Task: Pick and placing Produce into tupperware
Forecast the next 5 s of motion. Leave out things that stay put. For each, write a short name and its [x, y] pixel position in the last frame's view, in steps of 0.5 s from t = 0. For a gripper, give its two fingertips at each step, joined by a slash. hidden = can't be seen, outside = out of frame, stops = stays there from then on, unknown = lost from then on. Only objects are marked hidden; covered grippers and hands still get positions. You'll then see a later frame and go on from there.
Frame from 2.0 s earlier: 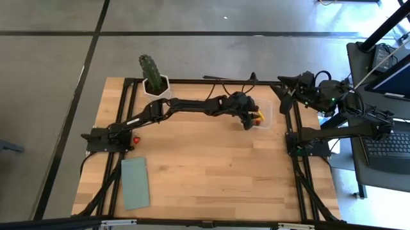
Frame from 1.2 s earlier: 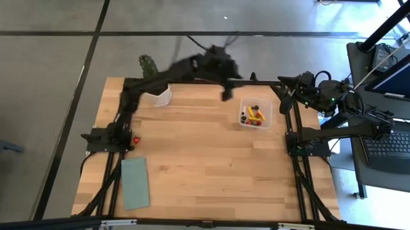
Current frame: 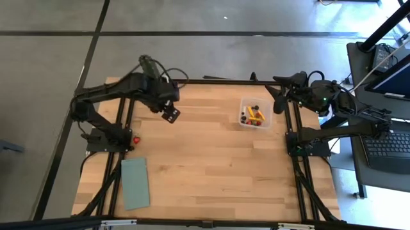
robot's left gripper: [161, 107]/[170, 114] [140, 123]/[150, 128] [133, 132]/[142, 136] [133, 135]/[142, 139] [133, 136]/[142, 140] [138, 130]/[144, 137] [134, 134]/[138, 142] [134, 136]/[137, 144] [136, 138]/[138, 146] [136, 140]/[138, 145] [135, 143]/[137, 147]

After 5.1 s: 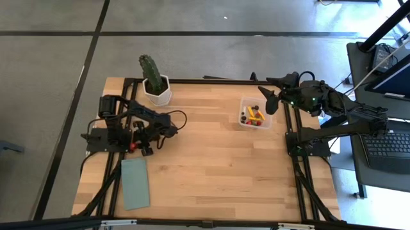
red strawberry: [133, 146] [161, 153] [219, 117] [244, 107] [248, 115] [250, 118] stops
robot's left gripper: [134, 144]/[135, 148] [161, 152]/[162, 155] [230, 115]/[230, 118] [253, 105]/[254, 107] [253, 109]/[254, 113] [254, 108]/[255, 112] [214, 104]/[214, 111] [178, 122]/[180, 131] [155, 137]/[157, 146] [132, 142]/[134, 150] [135, 147]/[135, 154]
robot's right gripper: [259, 87]/[266, 79] [259, 87]/[266, 79] [259, 87]/[266, 79] [259, 86]/[266, 79] [259, 87]/[266, 79] [259, 87]/[266, 79] [259, 87]/[266, 79] [258, 87]/[266, 79] [254, 89]/[261, 81] [246, 90]/[253, 82] [245, 89]/[253, 81]

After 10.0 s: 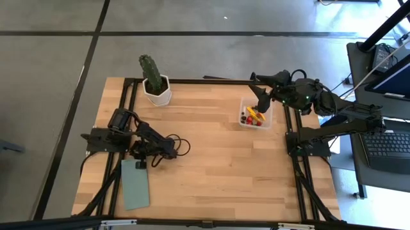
dark grape: [132, 151] [133, 150] [135, 150] [143, 151] [150, 150] [153, 149] hidden hidden [172, 146] stops
robot's left gripper: [132, 150]/[131, 153] [131, 150]/[131, 152] [134, 150]/[134, 153] [145, 151]/[145, 155] [148, 150]/[148, 154] [157, 149]/[157, 153] [168, 146]/[168, 150] [170, 146]/[170, 148] [182, 141]/[183, 147] [206, 139]/[207, 145] [192, 134]/[193, 140]

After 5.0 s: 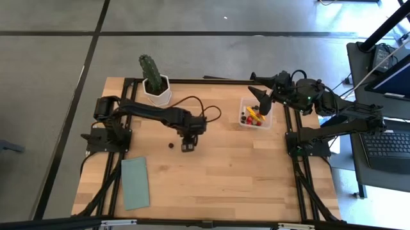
robot's left gripper: [192, 134]/[193, 140] [178, 139]/[179, 145] [175, 140]/[176, 147] [175, 142]/[176, 149] [172, 139]/[174, 146] [171, 141]/[175, 146] [169, 140]/[175, 147] [170, 139]/[176, 146] stops

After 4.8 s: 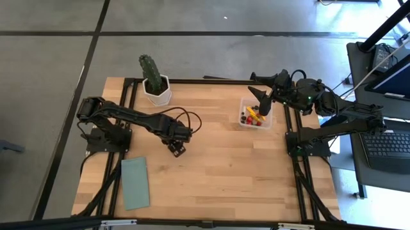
robot's left gripper: [170, 139]/[176, 146] [171, 140]/[167, 149] [173, 143]/[167, 150] [174, 145]/[168, 152] [173, 147]/[167, 152] [171, 148]/[169, 151] [178, 145]/[175, 148] [220, 123]/[219, 128] [248, 108]/[249, 112] [253, 115]/[254, 119] [253, 114]/[254, 119]

